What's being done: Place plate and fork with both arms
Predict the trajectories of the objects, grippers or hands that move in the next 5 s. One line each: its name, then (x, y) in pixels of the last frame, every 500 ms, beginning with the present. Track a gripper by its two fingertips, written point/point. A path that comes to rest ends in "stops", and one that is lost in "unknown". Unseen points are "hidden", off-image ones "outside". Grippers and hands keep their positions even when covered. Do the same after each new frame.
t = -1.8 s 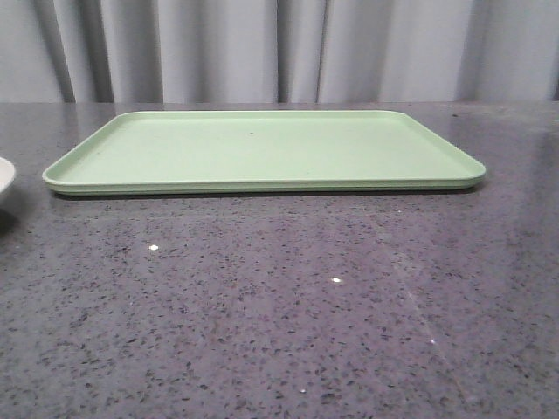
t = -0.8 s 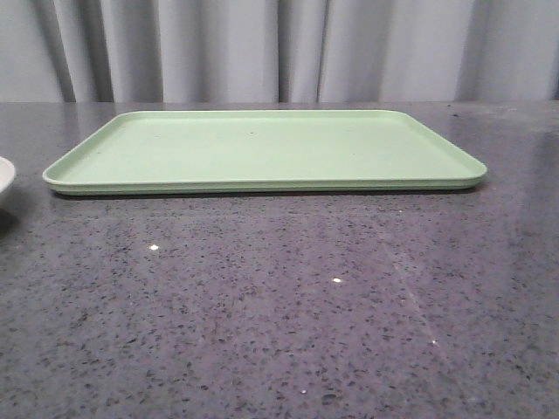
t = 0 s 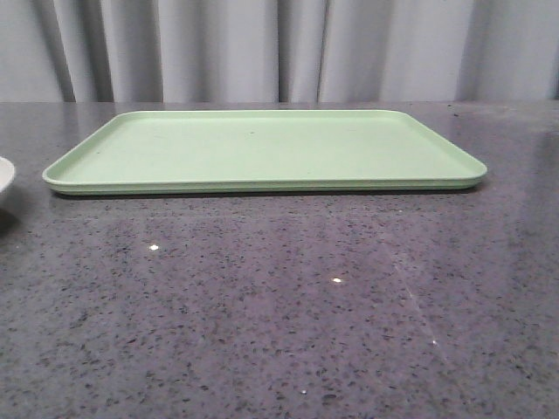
pale pink plate: (6, 177) (6, 177) (6, 177) (6, 177) (6, 177) (6, 177) (8, 179) (9, 182) (10, 185) (24, 87) (128, 74)
yellow fork: hidden hidden hidden hidden hidden hidden hidden hidden hidden (7, 47) (137, 66)

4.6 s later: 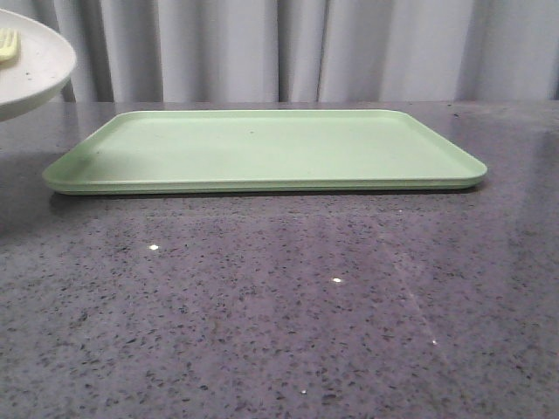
pale pink plate: (28, 63) (152, 76) (238, 98) (254, 124) (254, 137) (255, 141) stops
yellow fork: (7, 47) (170, 71) (276, 98) (289, 123) (289, 134) stops
light blue spoon: hidden hidden (235, 96) (250, 122) (251, 134) stops
robot's left gripper: outside (15, 59)/(18, 57) (174, 104)/(176, 102) (180, 128)/(182, 126) (176, 144)/(181, 141) (164, 140)/(189, 127) (89, 11)/(119, 3) outside outside stops
robot's right gripper: outside outside outside outside outside outside outside outside outside (354, 38)/(401, 41) (297, 130)/(341, 131)

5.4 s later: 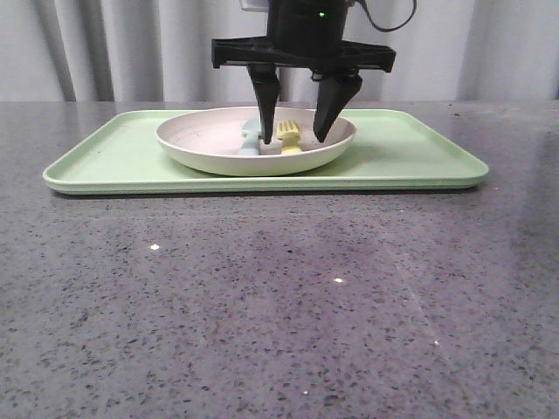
yellow fork: (289, 137) (288, 125) (286, 112) (291, 88) (329, 59) (377, 83) (376, 124) (369, 151) stops
robot's right gripper: (290, 154)/(333, 155) (299, 166)/(321, 166) (306, 166)/(314, 166) (296, 116)/(305, 117) (350, 54)/(358, 55) (397, 102)/(406, 102) (392, 145)/(409, 144) (384, 145)/(420, 144) (414, 96)/(453, 96) (493, 57)/(538, 62) outside

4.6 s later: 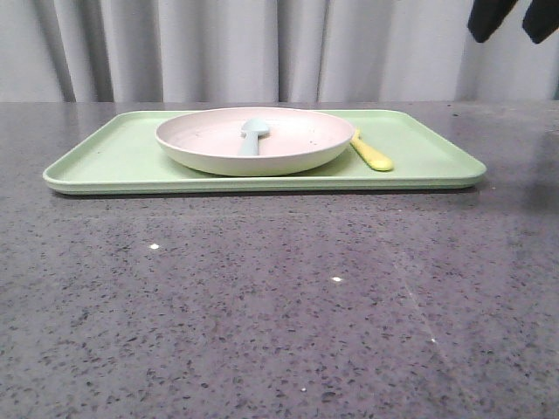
robot's right gripper: (511, 56)/(557, 62) outside outside stops

